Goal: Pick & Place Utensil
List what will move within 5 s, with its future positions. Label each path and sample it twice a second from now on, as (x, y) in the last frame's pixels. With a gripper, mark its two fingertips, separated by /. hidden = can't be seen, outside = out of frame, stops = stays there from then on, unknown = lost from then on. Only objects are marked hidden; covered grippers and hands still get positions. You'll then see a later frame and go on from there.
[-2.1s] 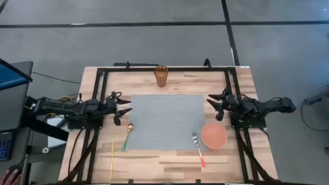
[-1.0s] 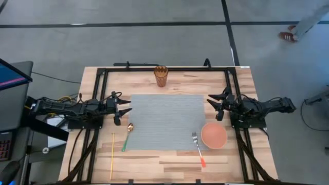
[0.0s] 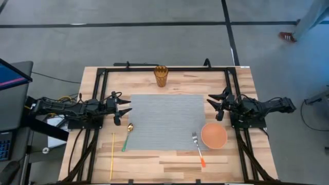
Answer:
left gripper: (131, 102)/(132, 108) (131, 102)/(132, 108) (131, 102)/(132, 108) (131, 102)/(132, 108) (131, 102)/(132, 108) (131, 102)/(132, 108) (131, 101)/(132, 108) (130, 97)/(131, 103) (134, 92)/(136, 99) (137, 91)/(138, 98) (137, 91)/(138, 98)
right gripper: (208, 95)/(207, 100) (208, 95)/(207, 100) (208, 95)/(207, 100) (208, 95)/(207, 100) (208, 95)/(207, 100) (208, 95)/(207, 100) (210, 93)/(208, 97) (215, 86)/(213, 91) (211, 94)/(212, 100) (207, 111)/(208, 118) (210, 115)/(210, 121)

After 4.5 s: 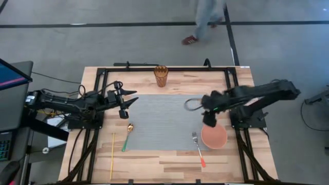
orange bowl: (214, 136) (214, 136) (214, 136) (213, 136) (207, 134) (189, 126) (172, 117) (171, 117) (169, 116) (167, 116) (166, 115)
right gripper: (207, 111)/(208, 118) (210, 115)/(210, 121) (212, 119)/(212, 124) (213, 123)/(213, 127) (209, 122)/(208, 125) (193, 114)/(192, 117) (176, 106)/(175, 108) (173, 105)/(172, 108) (170, 105)/(170, 107) (168, 104)/(168, 107) (167, 103)/(167, 107)

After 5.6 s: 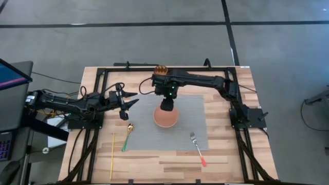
left gripper: (138, 94)/(139, 99) (138, 94)/(139, 99) (138, 94)/(139, 100) (138, 95)/(139, 101) (138, 96)/(139, 101) (139, 96)/(140, 102) (140, 97)/(141, 102) (148, 99)/(149, 105) (142, 106)/(143, 110) (136, 115)/(138, 119) (132, 118)/(133, 122)
right gripper: (167, 98)/(166, 103) (169, 98)/(170, 103) (177, 100)/(177, 105) (186, 103)/(185, 108) (191, 106)/(190, 111) (193, 108)/(192, 113) (193, 110)/(192, 115) (193, 107)/(192, 112) (192, 105)/(191, 109) (189, 105)/(188, 111) (188, 102)/(186, 109)

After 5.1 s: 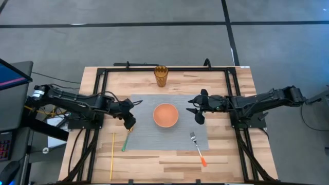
left gripper: (131, 119)/(132, 123) (128, 121)/(129, 125) (123, 127)/(126, 130) (121, 132)/(126, 134) (122, 132)/(127, 135) (123, 133)/(129, 135) (124, 134)/(129, 136) (124, 135)/(130, 136) stops

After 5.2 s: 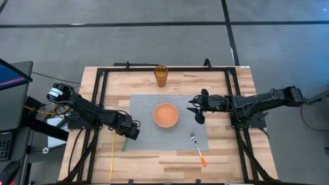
gold spoon with green handle: (127, 137) (134, 131) (141, 125) (150, 120) (157, 121) (156, 123) (157, 122) (158, 120) (160, 121) (163, 121) (164, 120)
left gripper: (127, 136)/(129, 136) (134, 129)/(136, 130) (142, 123)/(143, 124) (150, 117)/(152, 118) (159, 119)/(160, 120) (158, 121)/(159, 123) (158, 120)/(159, 121) (158, 117)/(159, 118) (159, 117)/(160, 119) (160, 117)/(161, 118) (162, 113)/(163, 114)

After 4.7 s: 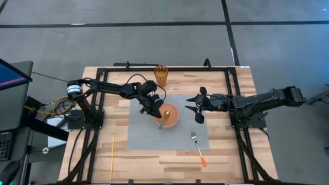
fork with orange handle: (198, 149) (198, 149) (198, 149) (198, 149) (198, 149) (195, 150) (191, 151) stops
left gripper: (160, 116)/(161, 118) (159, 110)/(160, 112) (153, 105)/(153, 107) (150, 103)/(151, 105) (148, 100)/(148, 102) stops
right gripper: (186, 100)/(185, 106) (185, 101)/(184, 107) (184, 109)/(183, 115) (187, 126)/(187, 132) (194, 143)/(196, 149) (194, 148)/(196, 152) (190, 149)/(192, 151) stops

